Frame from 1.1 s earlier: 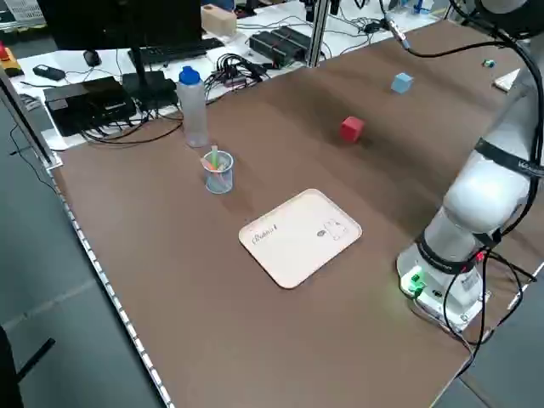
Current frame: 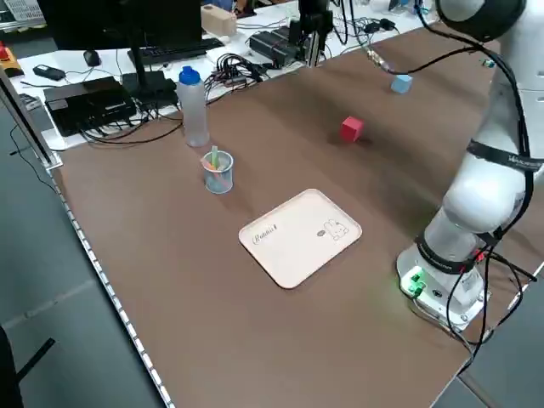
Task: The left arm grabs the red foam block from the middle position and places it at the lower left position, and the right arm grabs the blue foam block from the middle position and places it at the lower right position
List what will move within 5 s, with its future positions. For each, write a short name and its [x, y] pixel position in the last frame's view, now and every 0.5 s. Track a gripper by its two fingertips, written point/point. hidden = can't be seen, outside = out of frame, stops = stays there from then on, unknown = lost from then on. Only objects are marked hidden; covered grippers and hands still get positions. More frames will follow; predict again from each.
red foam block: [352, 129] [352, 129] [352, 129] [352, 129] [352, 129] [352, 129] [352, 129] [352, 129] [344, 126] [323, 119] [300, 132]
left gripper: [307, 59]/[322, 51] [325, 84]/[338, 75] [337, 103]/[348, 93] [340, 111]/[350, 102] [343, 119]/[352, 110] [345, 126]/[354, 117] [348, 131]/[356, 122] [351, 135]/[357, 125] [342, 132]/[348, 122] [321, 126]/[328, 114] [296, 139]/[306, 125]
right gripper: [390, 10]/[404, 6] [401, 42]/[417, 38] [407, 64]/[423, 61] [404, 72]/[419, 67] [401, 79]/[415, 74] [399, 83]/[413, 78] outside outside outside outside outside

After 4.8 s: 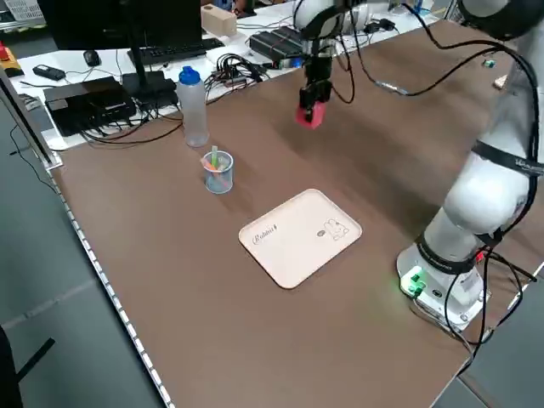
red foam block: [310, 115] [284, 157] [264, 194] [264, 211] [264, 228] [265, 230] stops
left gripper: [308, 122]/[315, 109] [278, 164]/[292, 150] [254, 202]/[274, 187] [255, 219]/[276, 205] [255, 237]/[277, 224] [250, 196]/[279, 183] [255, 146]/[286, 133] [273, 81]/[301, 70] [291, 45]/[318, 36] [305, 21]/[331, 13] [302, 19]/[327, 12]

